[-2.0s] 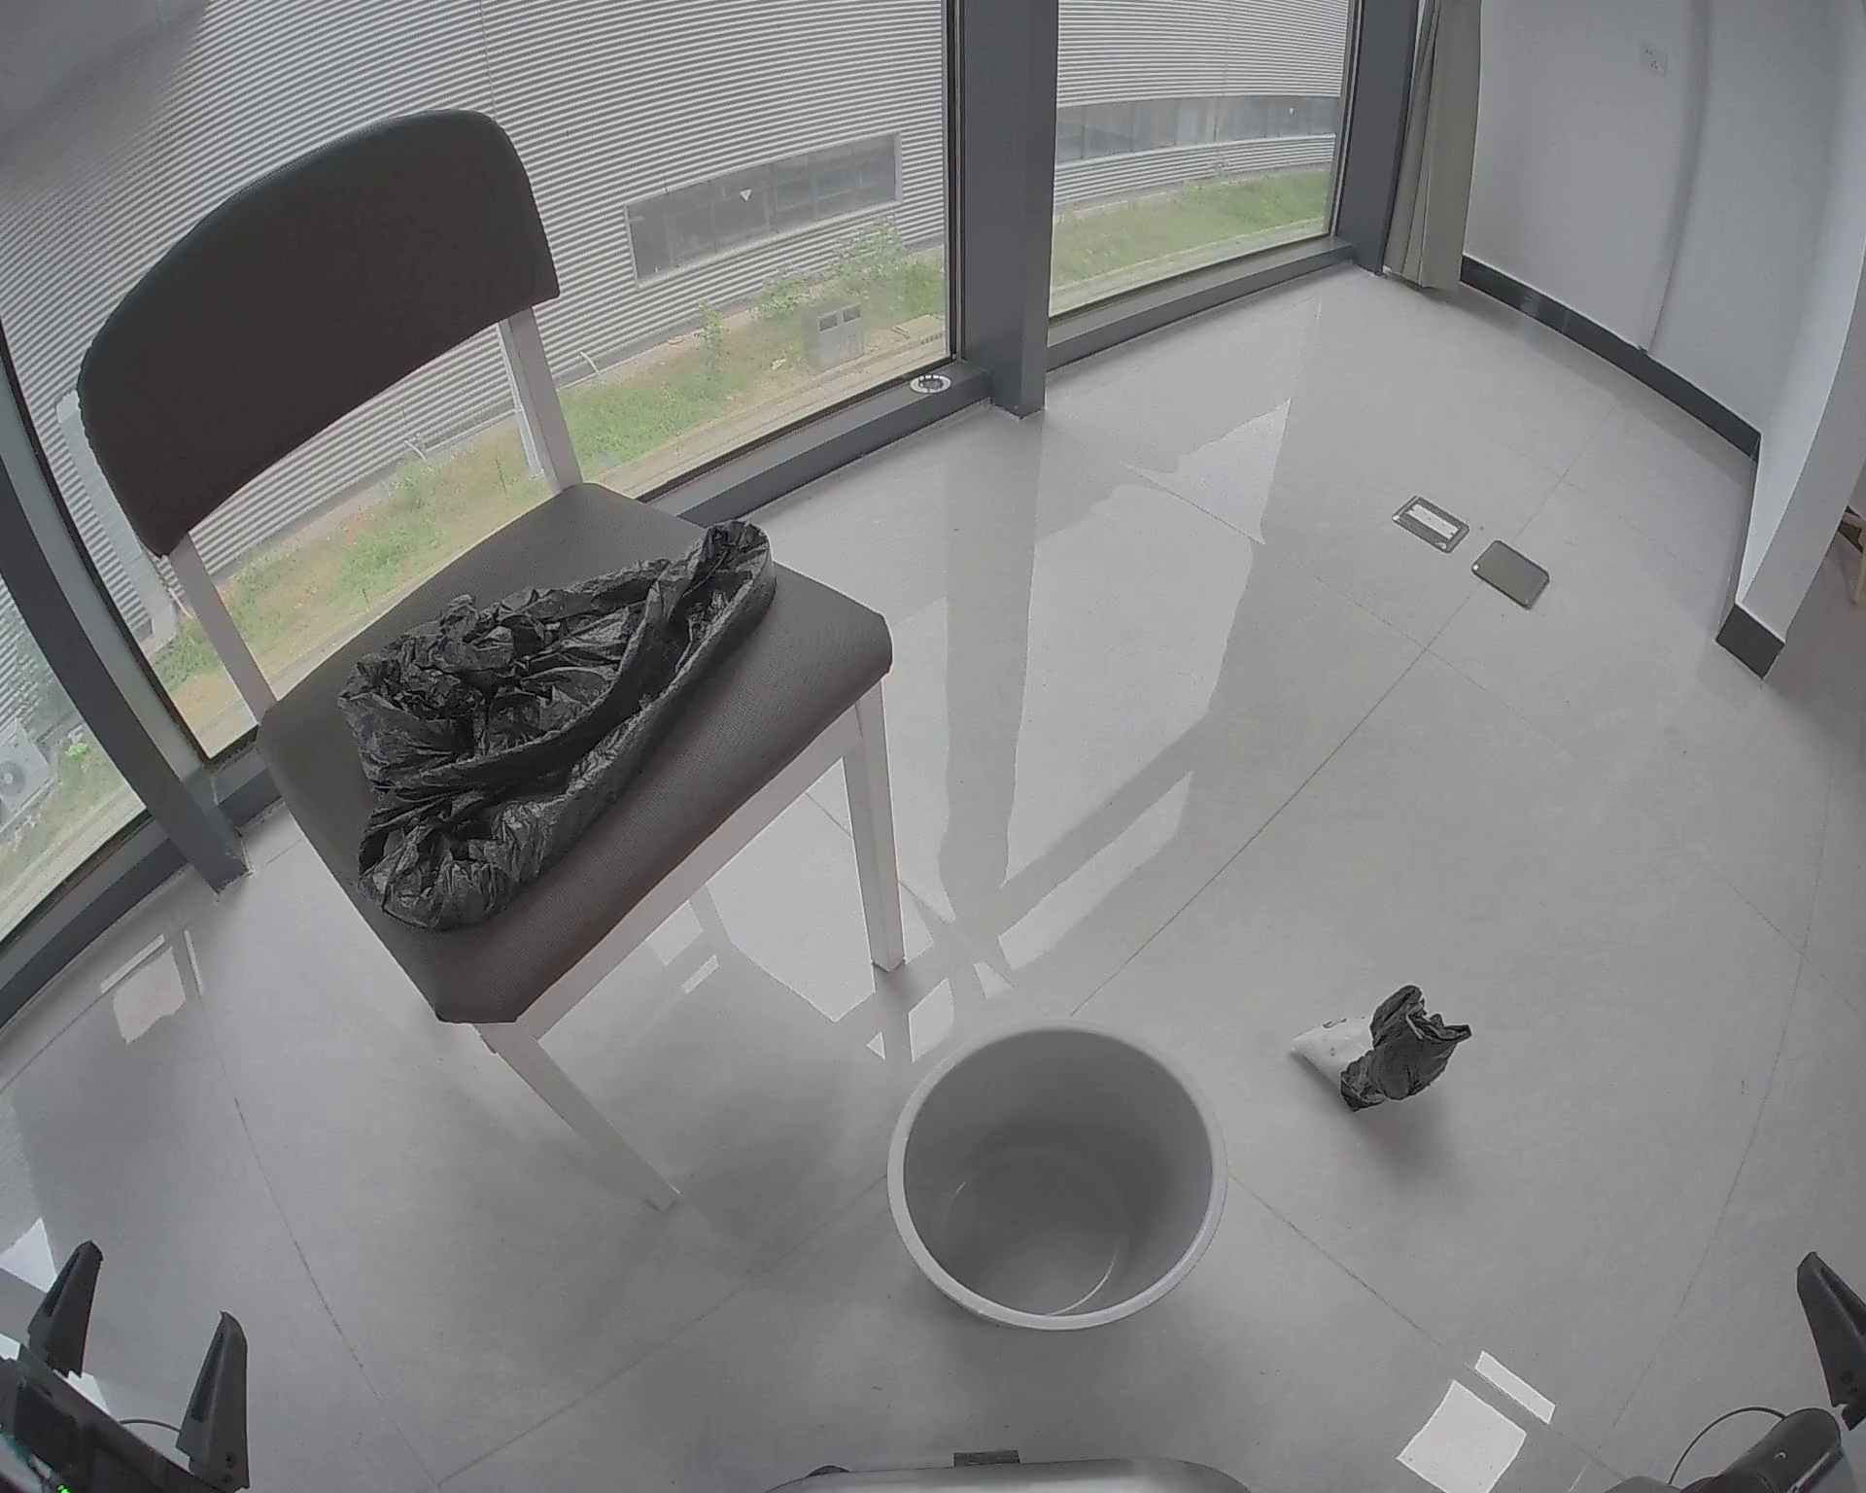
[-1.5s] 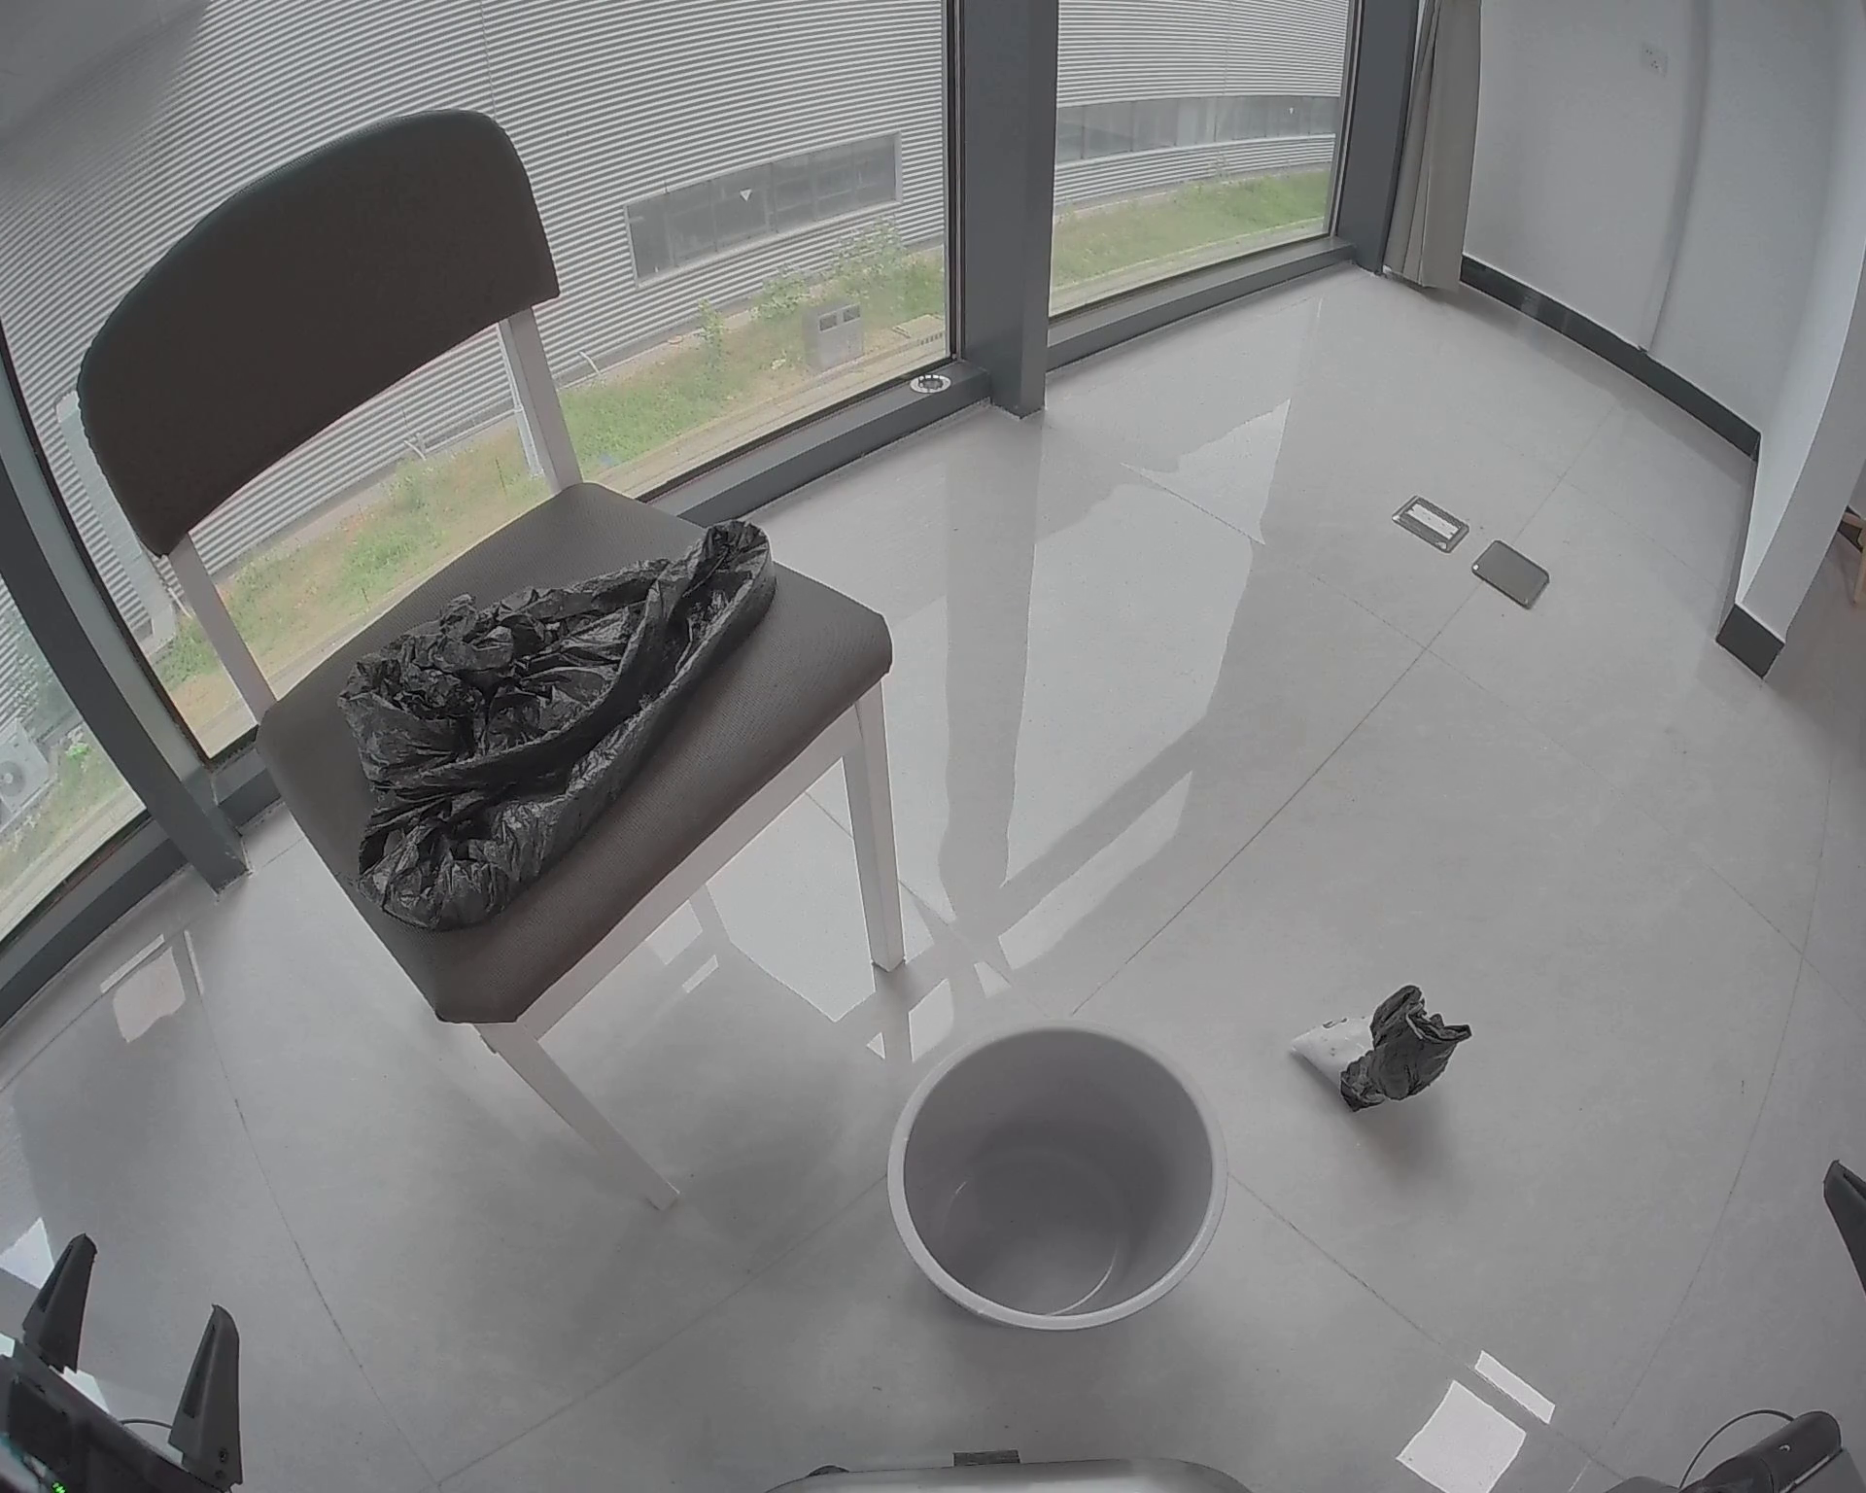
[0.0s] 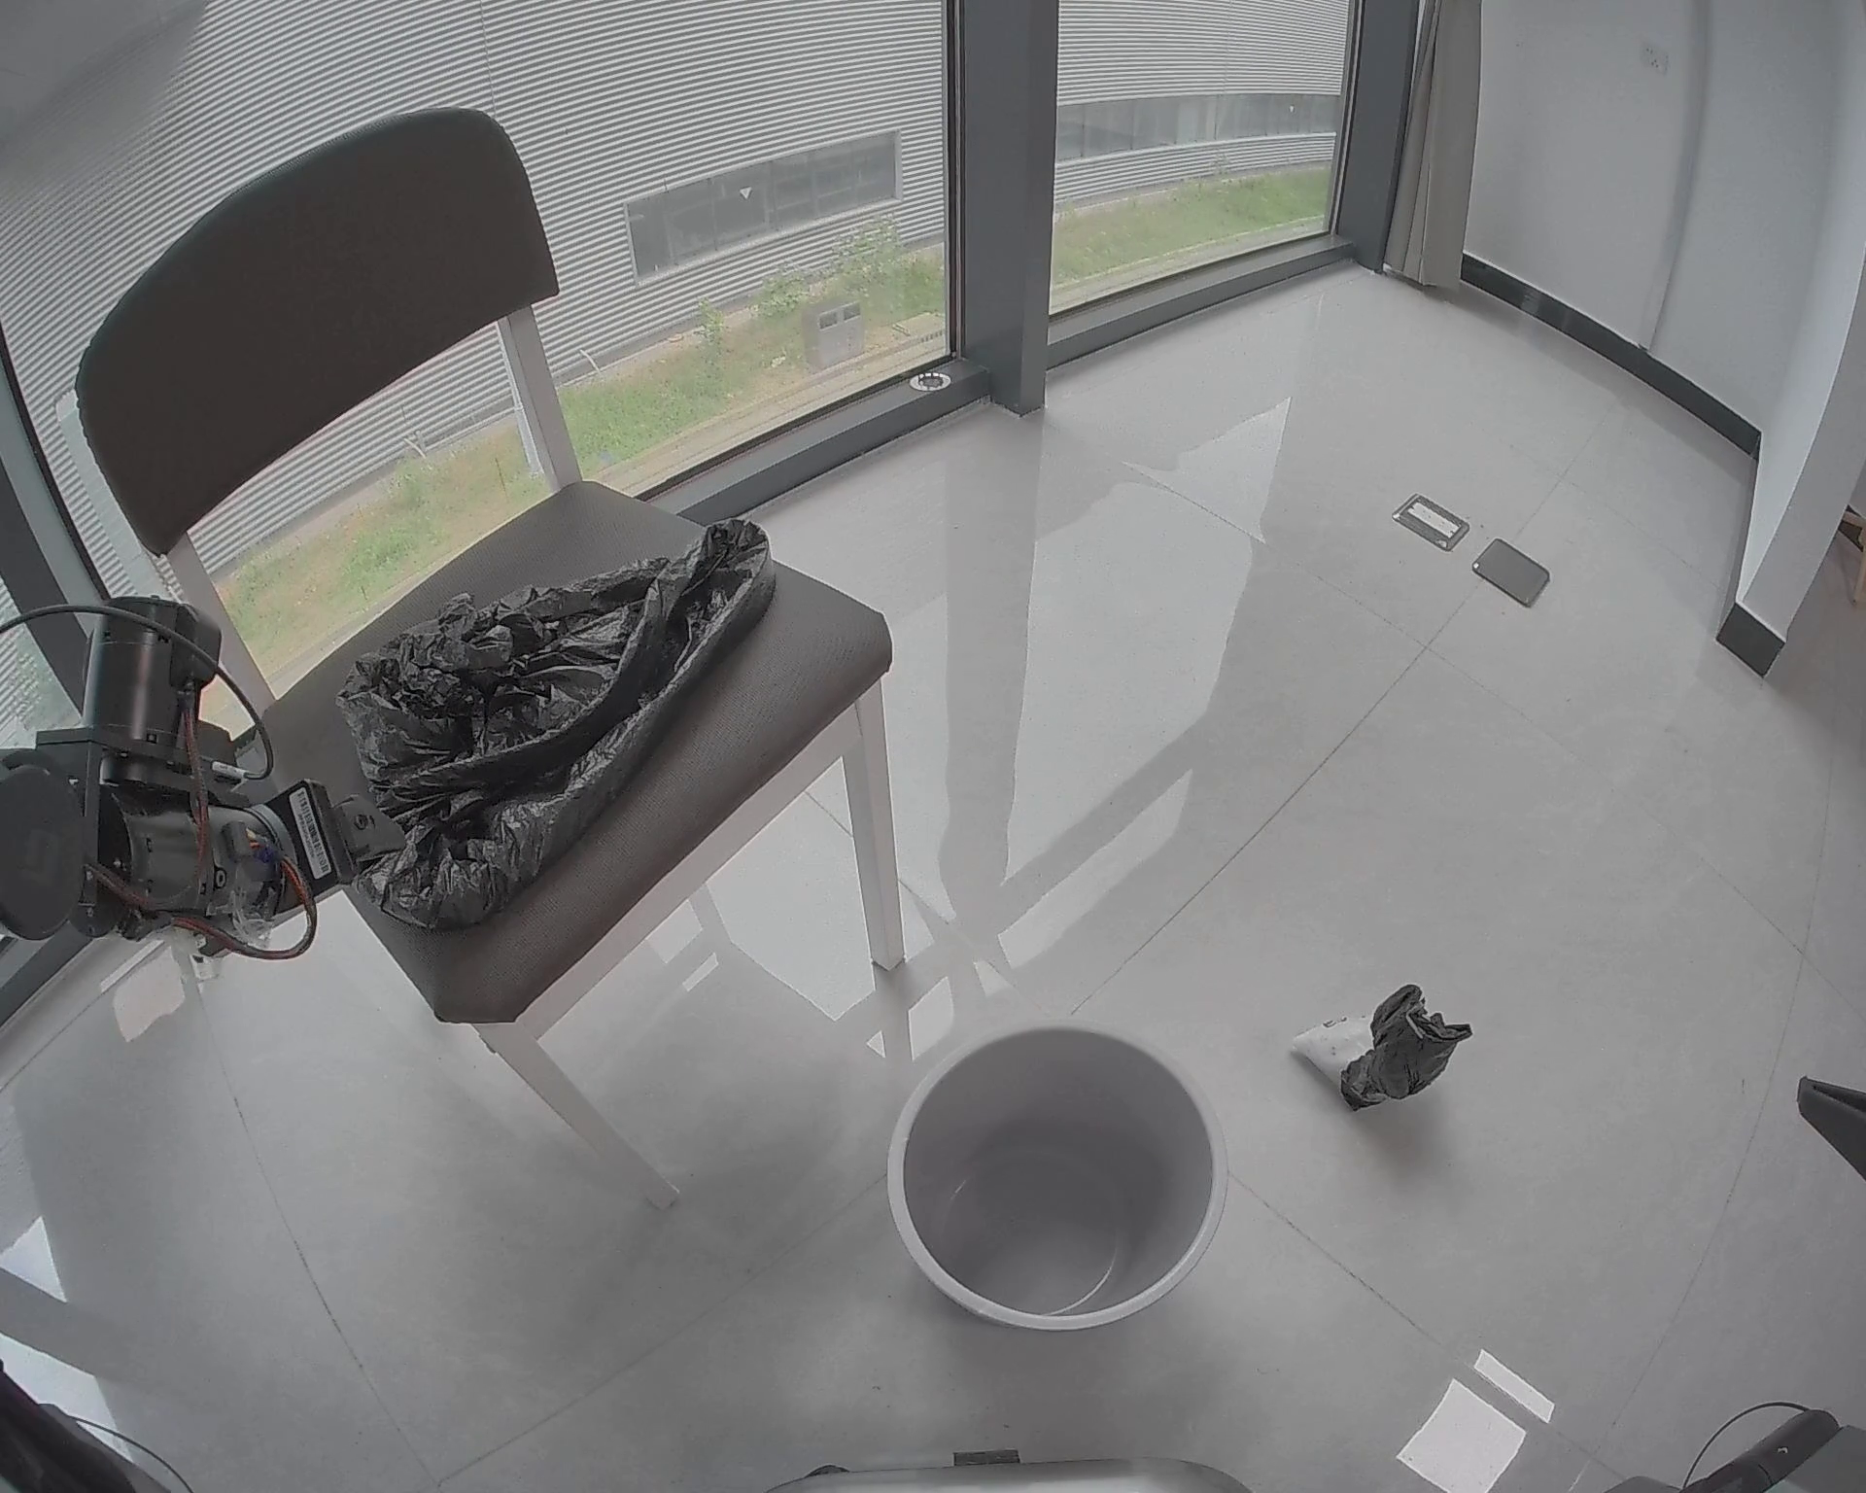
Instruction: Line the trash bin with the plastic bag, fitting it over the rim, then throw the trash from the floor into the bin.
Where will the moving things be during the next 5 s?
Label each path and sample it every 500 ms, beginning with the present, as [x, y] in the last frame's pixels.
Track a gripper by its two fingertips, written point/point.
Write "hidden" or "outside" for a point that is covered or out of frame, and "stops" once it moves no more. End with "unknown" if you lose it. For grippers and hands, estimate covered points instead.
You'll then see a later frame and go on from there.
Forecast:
black plastic bag: [548, 723] [548, 723] [548, 723] [548, 723] [585, 702] [737, 629] [795, 566] [804, 511] [813, 469] [823, 489] [812, 506]
robot's left gripper: [273, 913]/[395, 849] [313, 886]/[432, 817] [344, 892]/[463, 825] [389, 879]/[425, 858] [447, 794]/[454, 790] [641, 525]/[651, 522] [655, 312]/[667, 306] [678, 226]/[690, 218] [735, 148]/[748, 138] [810, 131]/[824, 121] [768, 150]/[781, 141]
robot's right gripper: [1809, 1066]/outside [1808, 1064]/outside [1813, 1063]/outside [1812, 1068]/outside [1800, 1058]/outside [1671, 955]/[1762, 840] [1435, 966]/[1538, 841] [1202, 829]/[1331, 742] [1052, 806]/[1191, 735] [913, 798]/[1062, 736] [989, 884]/[1136, 803]

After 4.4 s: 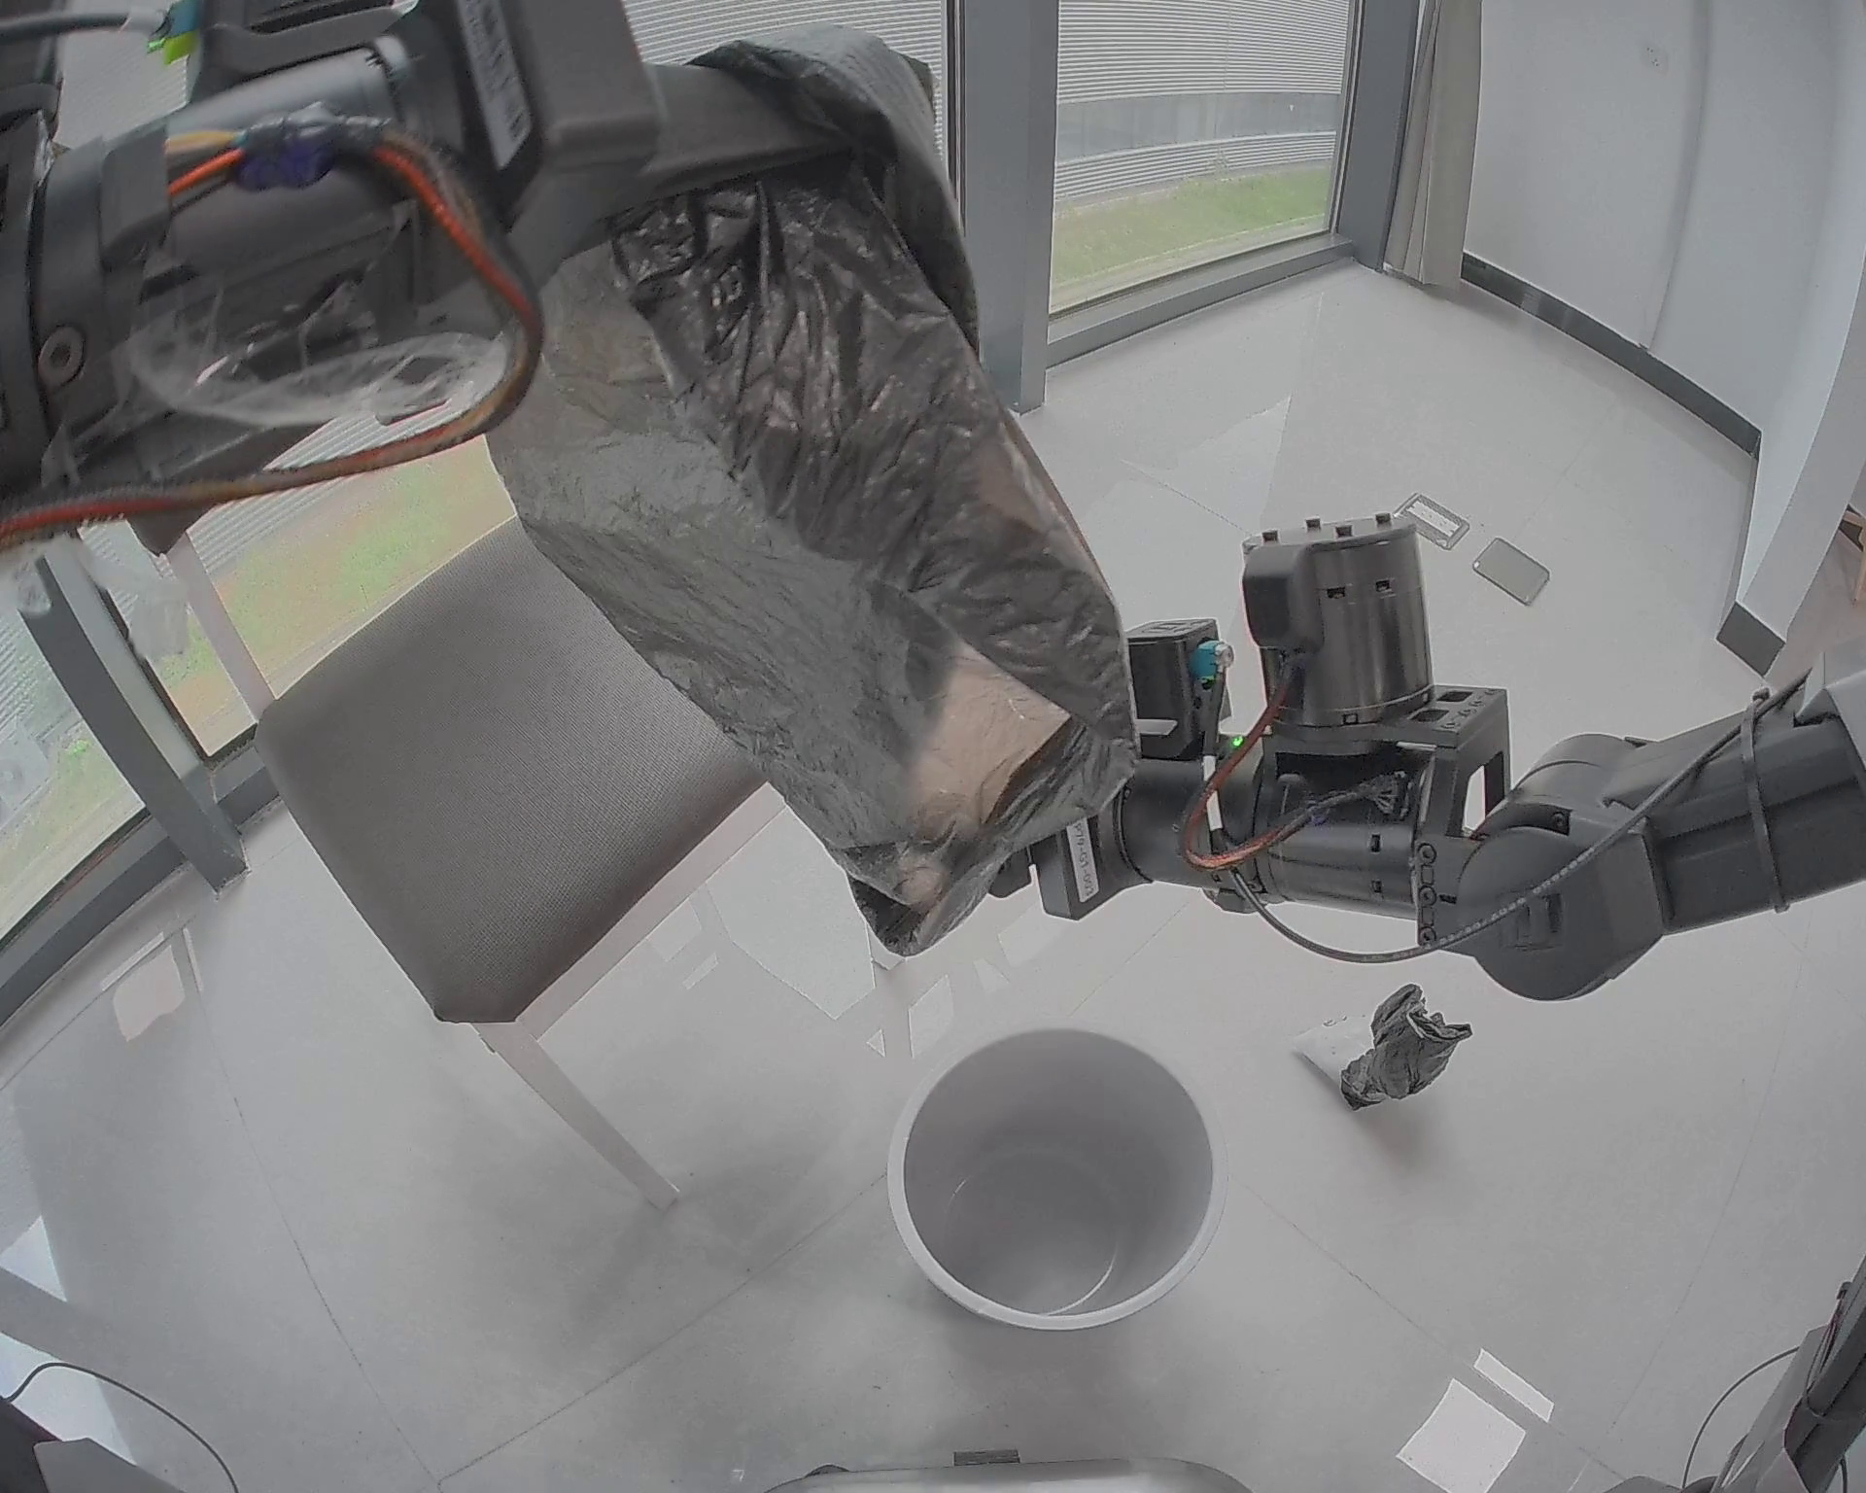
black plastic bag: [822, 481] [825, 519] [758, 455] [800, 450] [843, 444] [870, 428] [850, 402] [860, 397] [878, 397] [881, 405] [869, 434]
robot's left gripper: [802, 124]/[816, 113] [782, 150]/[795, 141] [710, 114]/[723, 104] [710, 74]/[723, 63] [762, 45]/[773, 32] outside outside outside outside outside outside
robot's right gripper: [925, 799]/[1073, 736] [967, 852]/[1115, 778] [1007, 1024]/[1155, 901] [1113, 936]/[1251, 849] [1237, 826]/[1349, 816] [1112, 796]/[1229, 807] [1100, 901]/[1207, 891] [1139, 852]/[1241, 859] [1216, 757]/[1297, 788] [1132, 754]/[1220, 780] [1049, 830]/[1144, 847]

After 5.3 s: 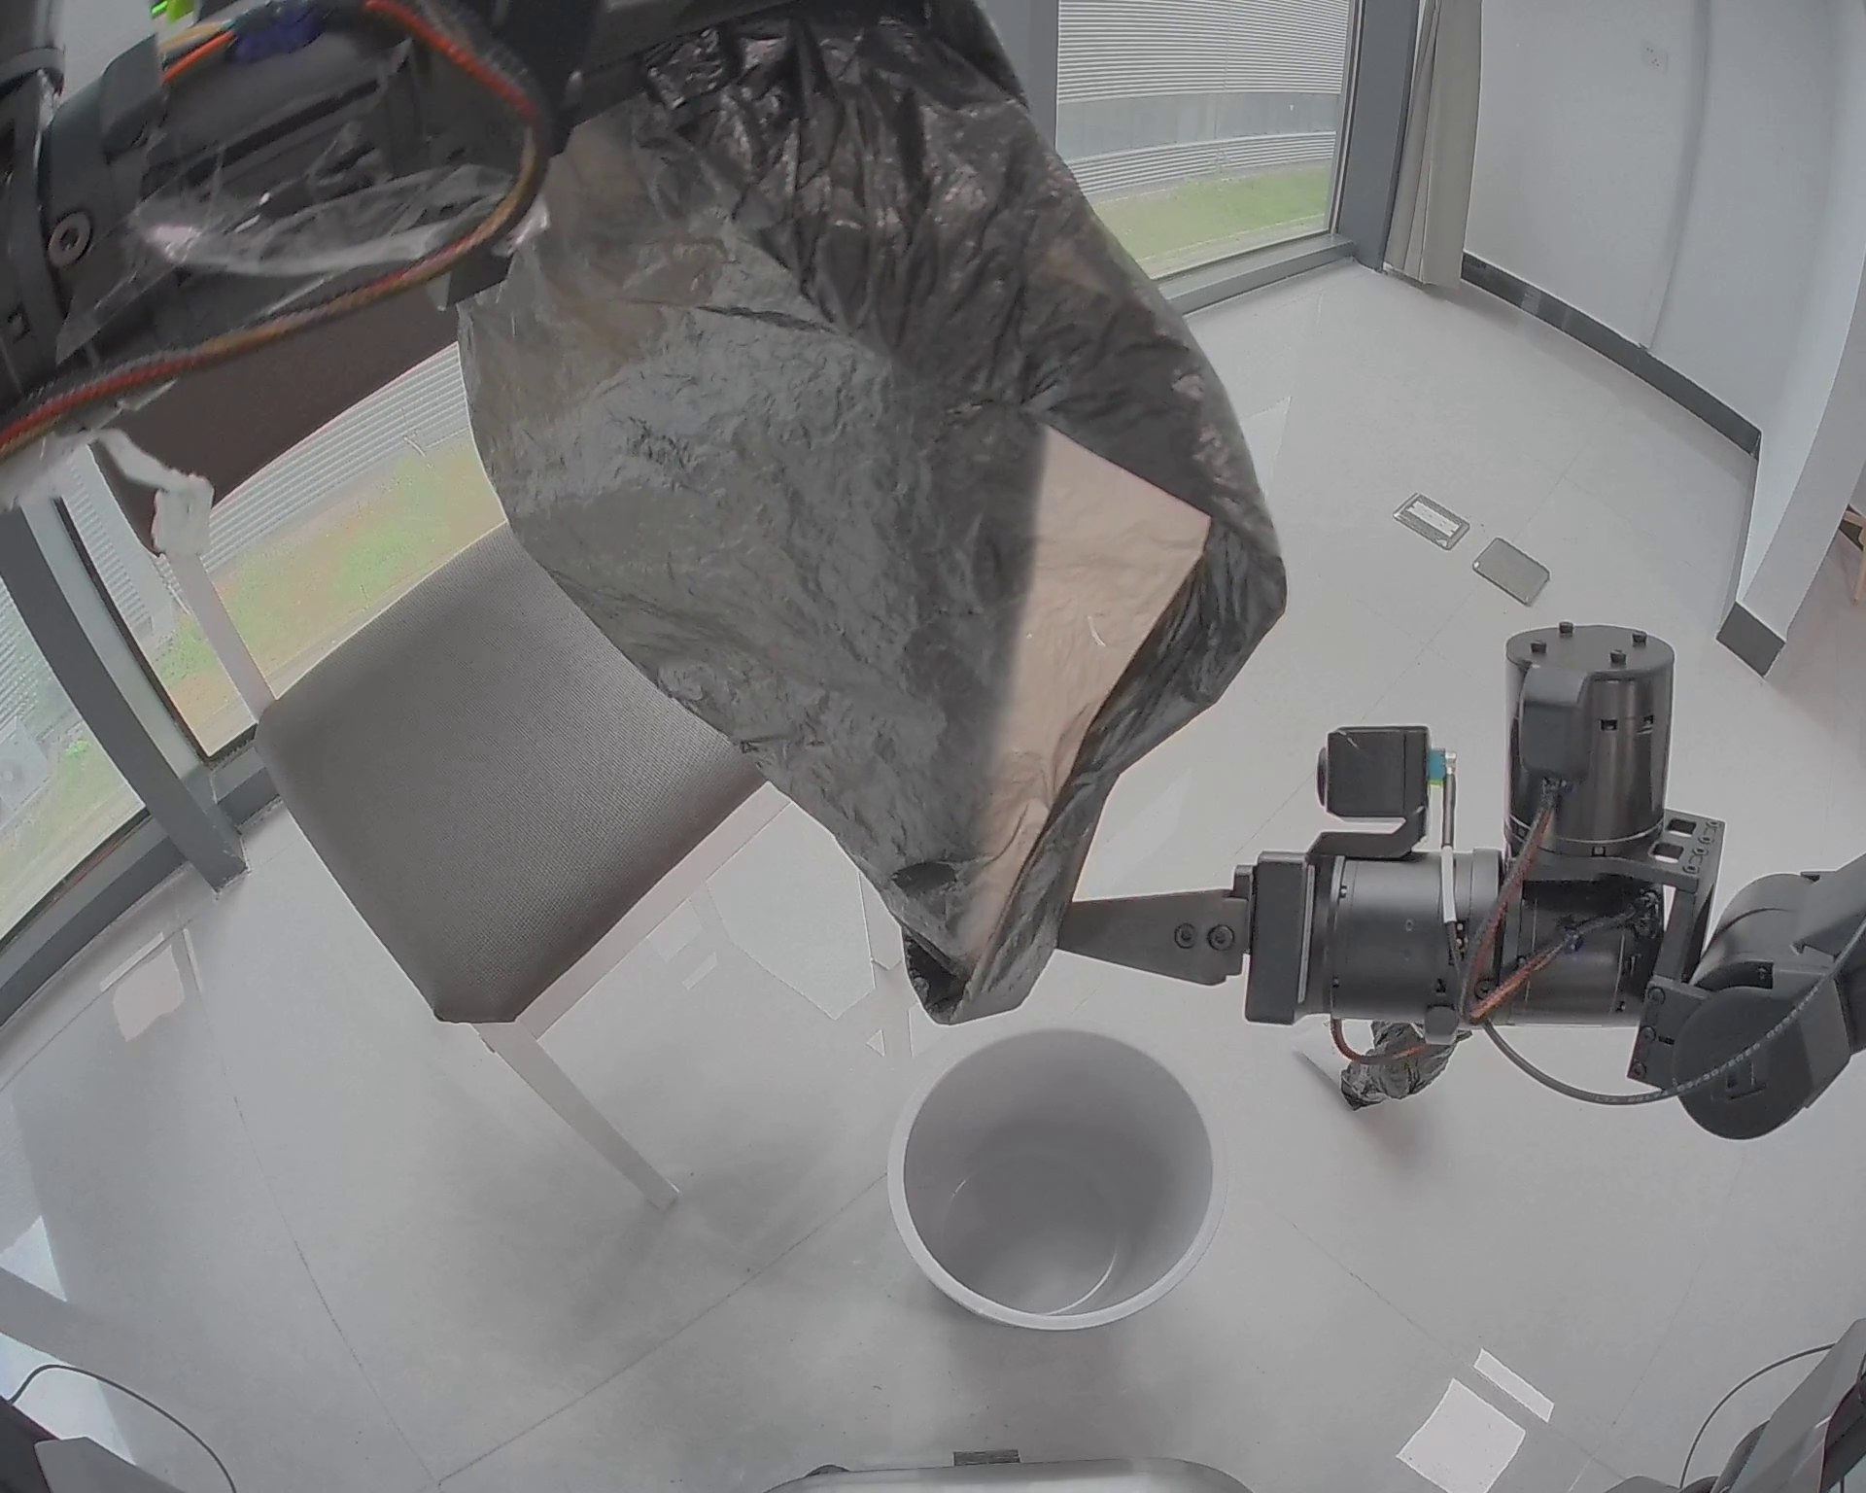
black plastic bag: [869, 461] [849, 436] [866, 425] [892, 417] [918, 408] [920, 419] [921, 429] [956, 426] [948, 444] [909, 434] [867, 404]
robot's right gripper: [1043, 891]/[1139, 898] [1076, 844]/[1162, 858] [984, 814]/[1080, 832] [1169, 688]/[1228, 741] [1338, 575]/[1383, 661] [1262, 620]/[1318, 699] [1113, 685]/[1190, 751] [1081, 817]/[1160, 868] [1025, 797]/[1103, 852] [925, 863]/[1013, 900] [883, 895]/[975, 924]

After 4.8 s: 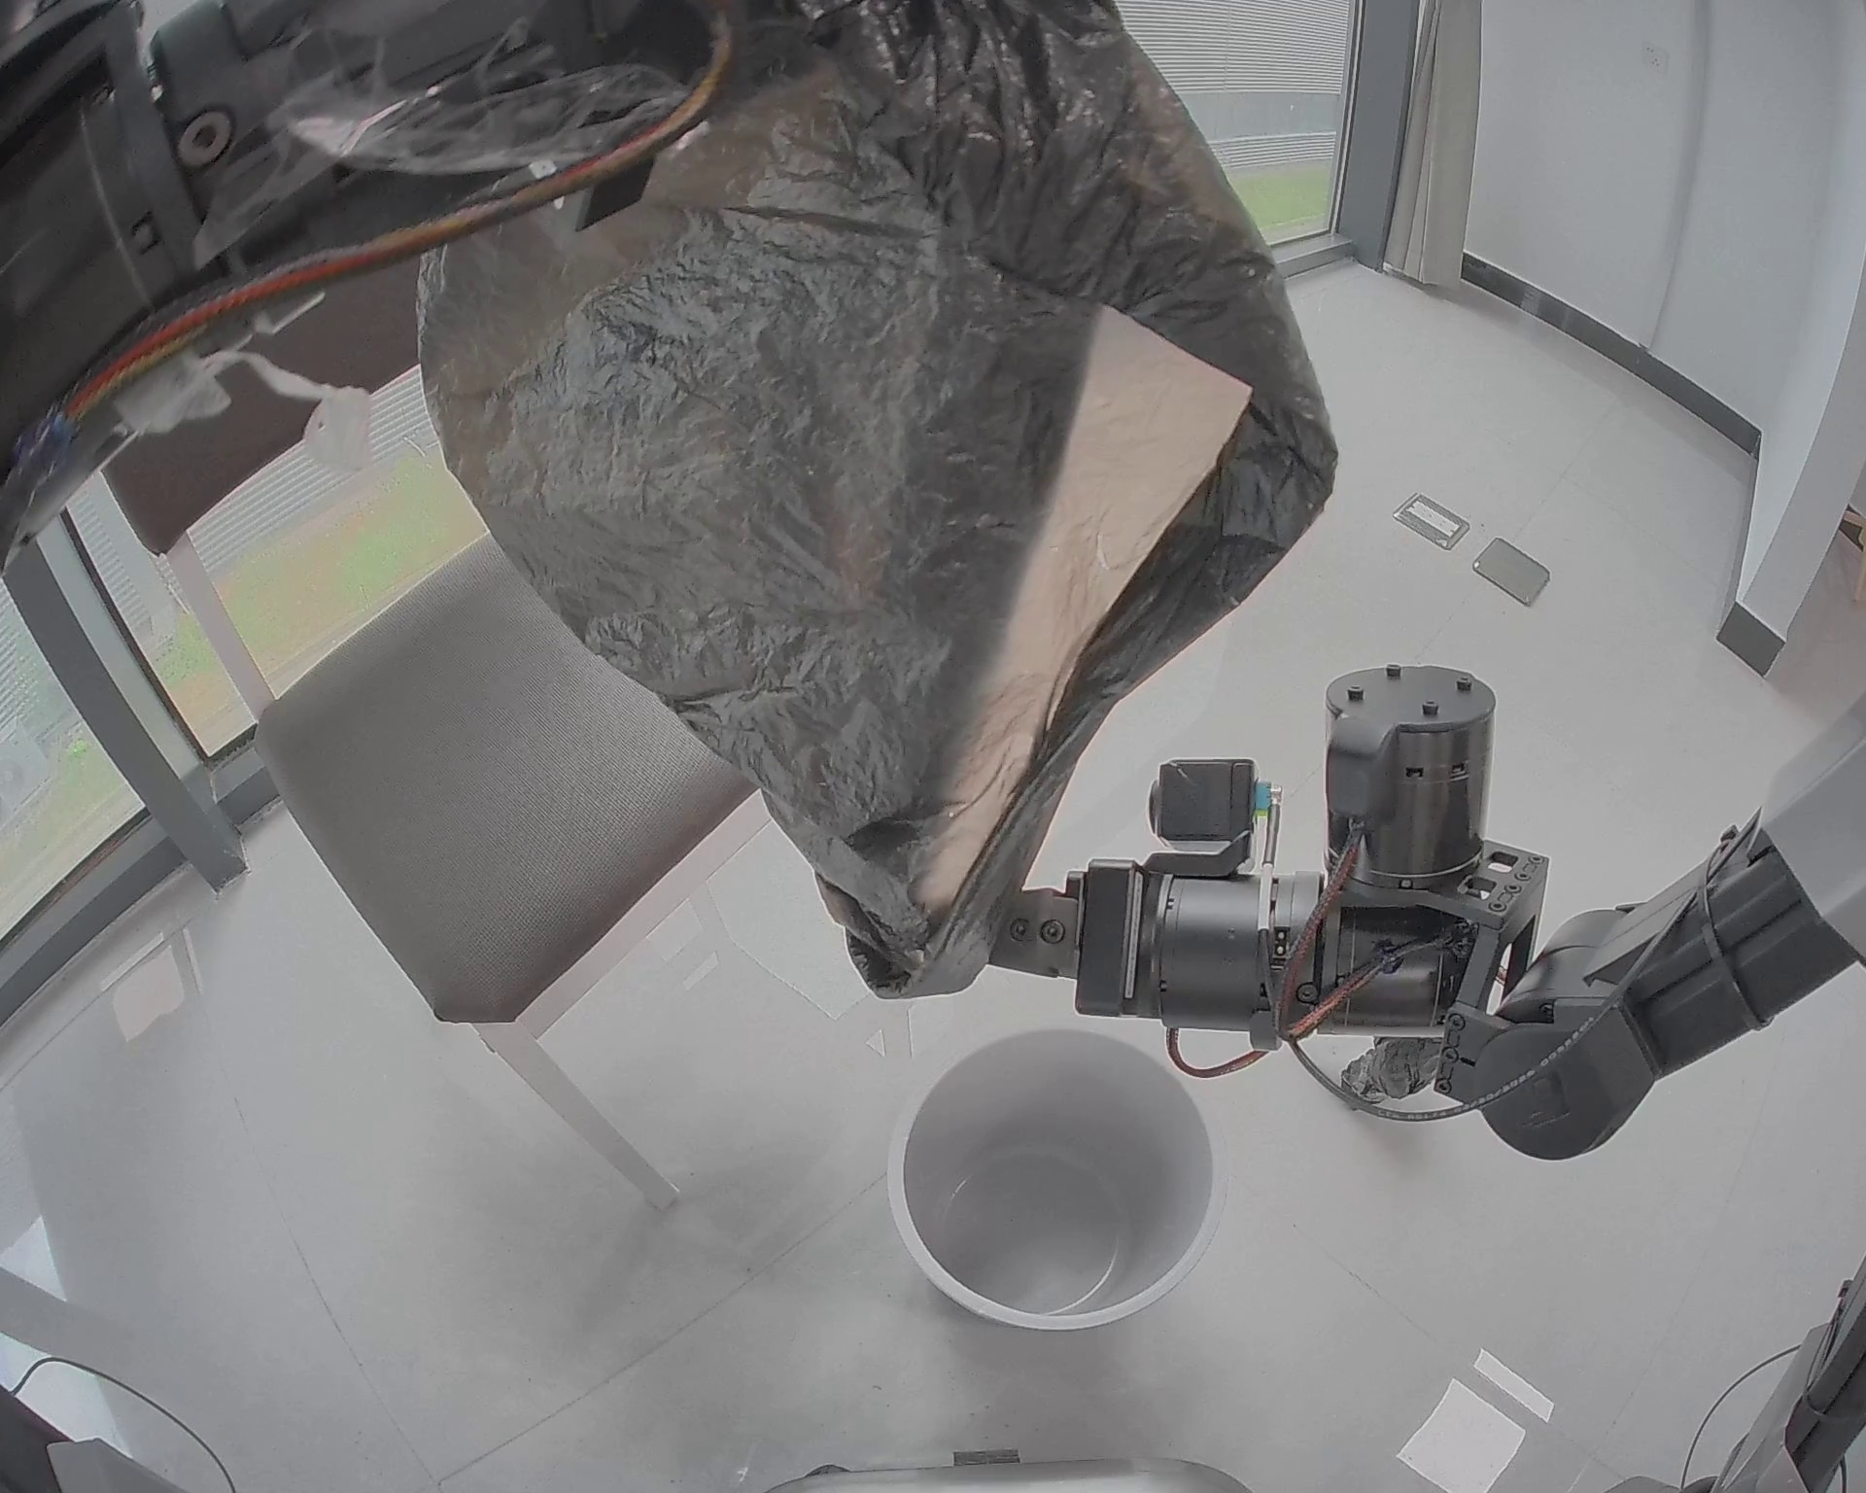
black plastic bag: [881, 417] [845, 385] [932, 495] [1018, 605] [1107, 822] [1188, 1026] [1212, 1136] [1166, 1190] [1166, 1206] [1153, 1193] [1108, 1140]
robot's left gripper: outside outside outside [1050, 125]/[1065, 115] [1044, 554]/[1060, 551] [1028, 807]/[1044, 808] [1037, 1028]/[1049, 1030] [1037, 1041]/[1048, 1041] [1049, 1073]/[1059, 1073] [1054, 1061]/[1062, 1061] [965, 1024]/[972, 1023]
robot's right gripper: [892, 893]/[984, 924] [888, 893]/[968, 917] [970, 923]/[973, 924] [1246, 930]/[1249, 931] [1421, 950]/[1425, 949] [1533, 923]/[1537, 921] [1472, 1077]/[1476, 1074] [1380, 1101]/[1384, 1098] [1341, 1142]/[1346, 1140] [1353, 1122]/[1357, 1121] [1271, 989]/[1276, 989]

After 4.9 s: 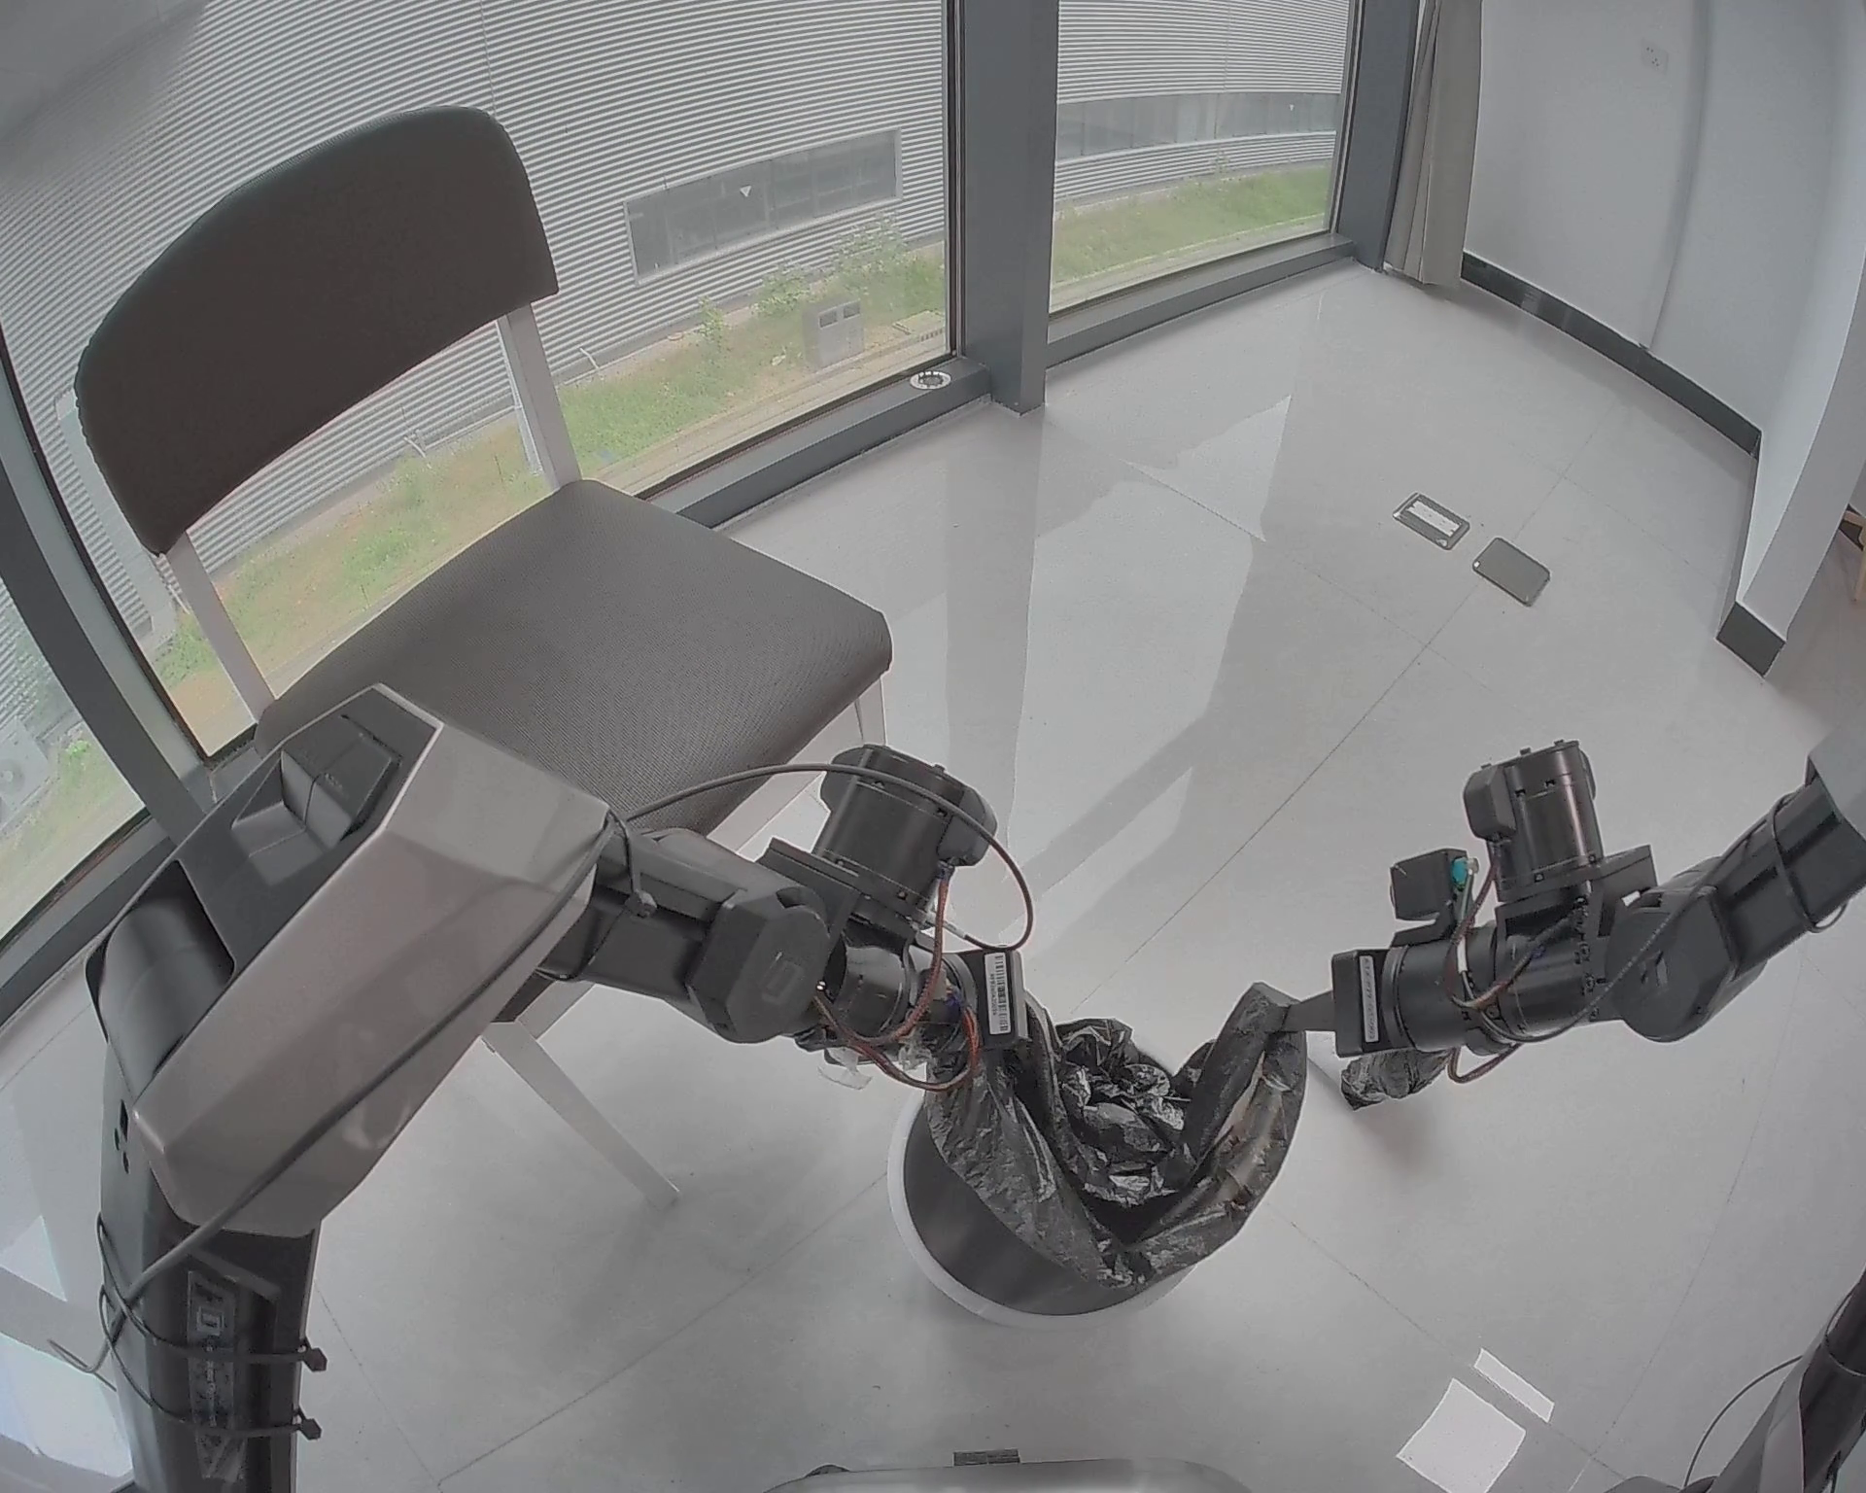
black plastic bag: [1111, 1134] [1096, 1161] [1109, 1169] [1123, 1178] [1098, 1193] [1079, 1204] stops
robot's left gripper: [981, 1024]/[989, 1024] [965, 1065]/[973, 1065] [992, 1117]/[1000, 1117] [939, 1123]/[1061, 1129] [906, 1121]/[1075, 1125] [901, 1096]/[1076, 1096] [877, 1041]/[1059, 1034] [822, 961]/[1014, 941] [798, 952]/[999, 940] [821, 991]/[1037, 993] [816, 1016]/[1042, 1027]
robot's right gripper: [1290, 1003]/[1295, 1003] [1262, 1034]/[1267, 1034] [1283, 1072]/[1287, 1071] [1291, 1040]/[1296, 1040] [1301, 1074]/[1306, 1074] [1327, 1094]/[1377, 1085] [1308, 1024]/[1404, 974] [1117, 1084]/[1211, 1001] [1089, 1108]/[1188, 1025] [1187, 1078]/[1273, 971] [1307, 1099]/[1377, 963]

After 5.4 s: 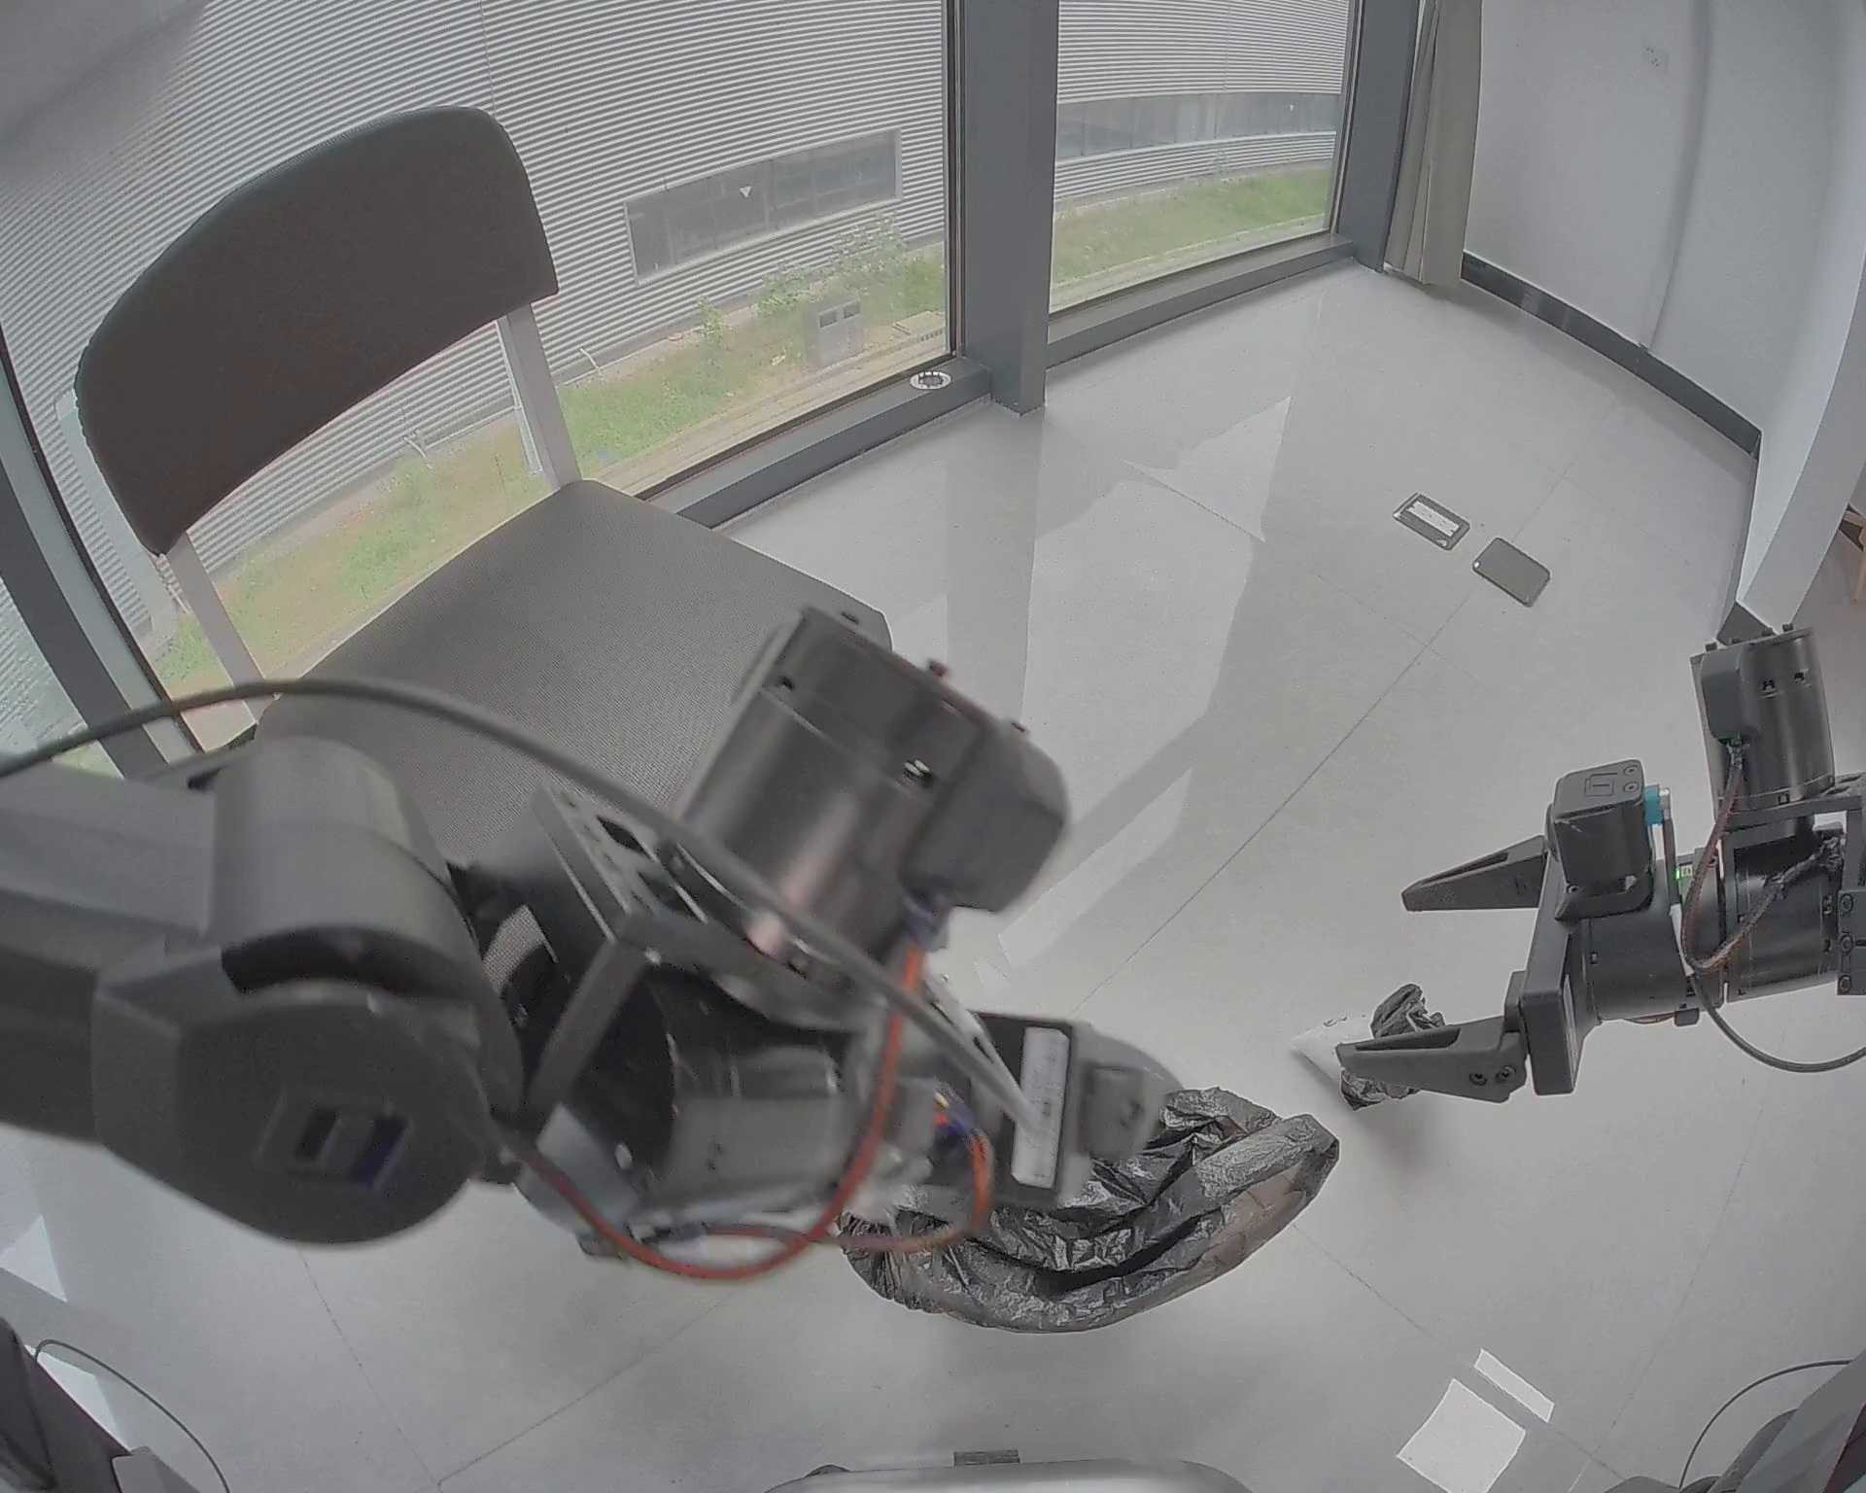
robot's left gripper: [896, 1073]/[1140, 1113] [1262, 1155]/[1497, 1272] [597, 923]/[822, 992] [47, 1005]/[184, 1033] [73, 1217]/[202, 1283] [103, 1257]/[241, 1336] [101, 1257]/[238, 1336] [101, 1257]/[239, 1336] [118, 1262]/[263, 1358] [33, 1183]/[145, 1284] [43, 900]/[161, 1019]
robot's right gripper: [1352, 1030]/[1418, 889] [1347, 1077]/[1408, 911] [1398, 1105]/[1462, 940] [1462, 1077]/[1532, 934] [1516, 1075]/[1590, 943] [1546, 1016]/[1625, 910] [1521, 1053]/[1611, 962] [1425, 1140]/[1495, 1052] [1256, 1188]/[1350, 1105] [1303, 1206]/[1385, 1106] [1335, 1211]/[1403, 1104]

